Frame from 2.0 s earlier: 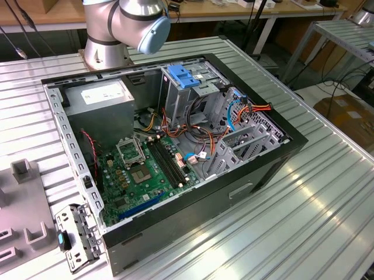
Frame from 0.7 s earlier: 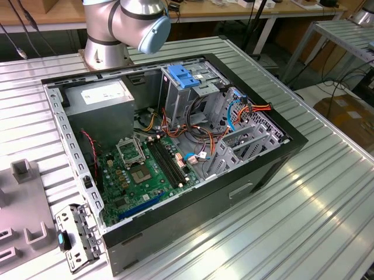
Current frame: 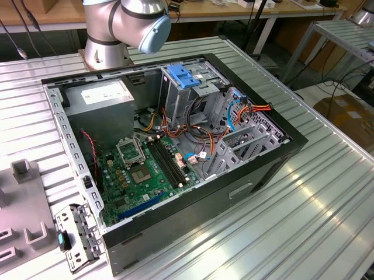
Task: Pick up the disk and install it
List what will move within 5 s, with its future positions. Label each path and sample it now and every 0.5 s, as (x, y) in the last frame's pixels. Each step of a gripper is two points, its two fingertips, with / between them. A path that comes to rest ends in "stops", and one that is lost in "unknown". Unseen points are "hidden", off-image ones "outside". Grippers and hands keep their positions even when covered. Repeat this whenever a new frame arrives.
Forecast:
hard disk in blue caddy: hidden hidden hidden hidden hidden (5, 74) (6, 68) (7, 63) (9, 57) (11, 50) (16, 47)

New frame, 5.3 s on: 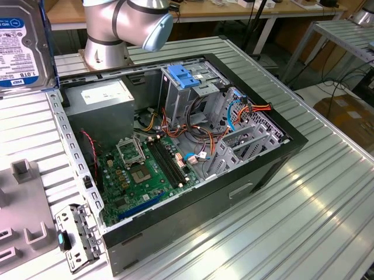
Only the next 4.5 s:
hard disk in blue caddy: (19, 45) (26, 44) (32, 44) (36, 47) (41, 47) (47, 47) (56, 46) (65, 45) (75, 44) (82, 43)
gripper: outside outside outside outside outside/(1, 33) (7, 21)/(10, 32) (18, 20)/(22, 32) (29, 20)/(32, 31) (39, 19)/(44, 30) (49, 19)/(53, 29)

